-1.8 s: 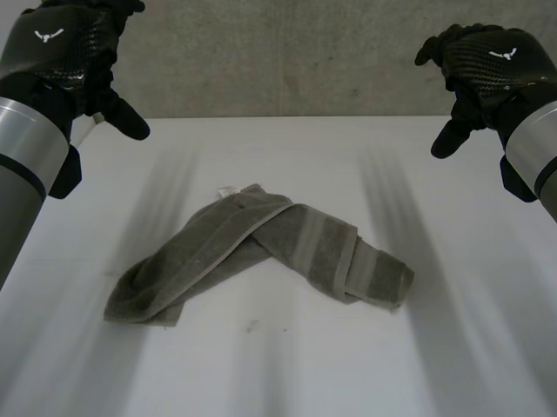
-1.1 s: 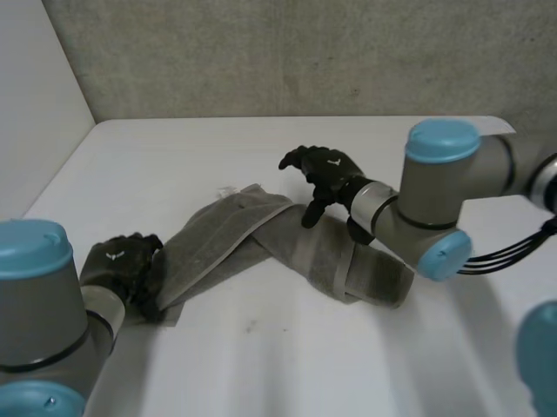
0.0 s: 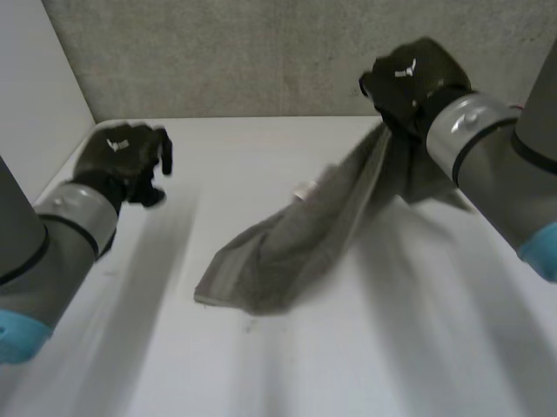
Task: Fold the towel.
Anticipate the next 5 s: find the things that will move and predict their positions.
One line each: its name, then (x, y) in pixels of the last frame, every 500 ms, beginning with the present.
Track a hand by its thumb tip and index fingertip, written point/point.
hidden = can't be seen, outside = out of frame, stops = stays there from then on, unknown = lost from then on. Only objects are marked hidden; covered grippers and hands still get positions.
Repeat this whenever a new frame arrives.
grey towel: (320, 222) (339, 265) (341, 264) (344, 262) (352, 254) (335, 244) (318, 234) (300, 224) (313, 227) (313, 195) (305, 141)
left hand: (160, 197)/(167, 171) (209, 315)/(233, 261) (219, 285)/(231, 269) (224, 280)/(237, 259) (219, 256)/(231, 239) (200, 242)/(211, 226) (180, 228)/(190, 213) (161, 214)/(169, 200) (156, 216)/(163, 203) outside outside
right hand: (387, 122)/(367, 94) (407, 195)/(392, 174) (411, 211)/(397, 193) (418, 203)/(406, 186) (425, 189)/(413, 172) (413, 193)/(401, 176) (401, 197)/(389, 180) (389, 201)/(378, 184) (418, 247)/(409, 223) outside outside

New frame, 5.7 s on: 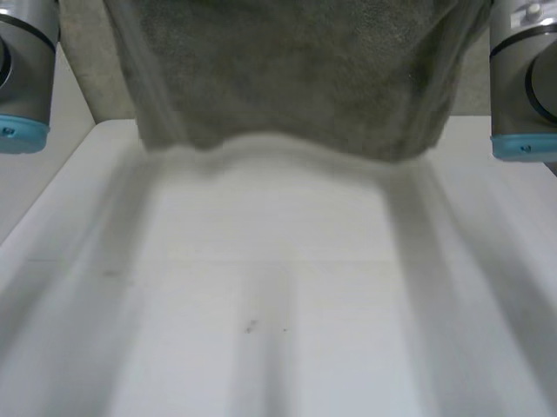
grey towel: (294, 65) (277, 177) (281, 212) (285, 220) (288, 225) (292, 230) (297, 250) (304, 234) (309, 228) stops
left hand: outside (137, 242)/(144, 228) (114, 235)/(124, 219) (101, 235)/(113, 220) (93, 238)/(106, 223) (84, 242)/(98, 226) (121, 261)/(134, 248) (158, 207)/(167, 191) (175, 198)/(188, 162) (154, 184)/(173, 118) (149, 236)/(169, 172)
right hand: outside (399, 228)/(385, 207) (435, 253)/(421, 238) (471, 244)/(456, 230) (505, 225)/(488, 210) (540, 207)/(520, 189) (493, 243)/(472, 224) (455, 193)/(444, 173) (453, 195)/(446, 172) (475, 162)/(465, 97) (451, 273)/(428, 216)

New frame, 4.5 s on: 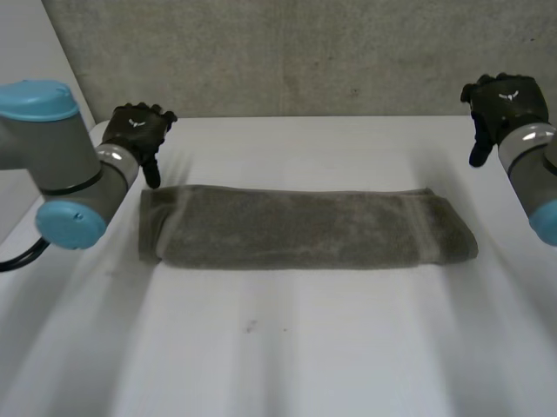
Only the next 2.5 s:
grey towel: (305, 228) (305, 228) (324, 229) (344, 231) (311, 233) (278, 234)
left hand: (154, 184)/(173, 118) (149, 236)/(169, 172) (165, 249)/(182, 186) (181, 262)/(195, 200) (160, 245)/(176, 176) (140, 229)/(158, 152)
right hand: (475, 162)/(465, 97) (451, 273)/(428, 216) (488, 251)/(472, 212) (526, 229)/(516, 207) (386, 240)/(365, 209) (246, 251)/(214, 211)

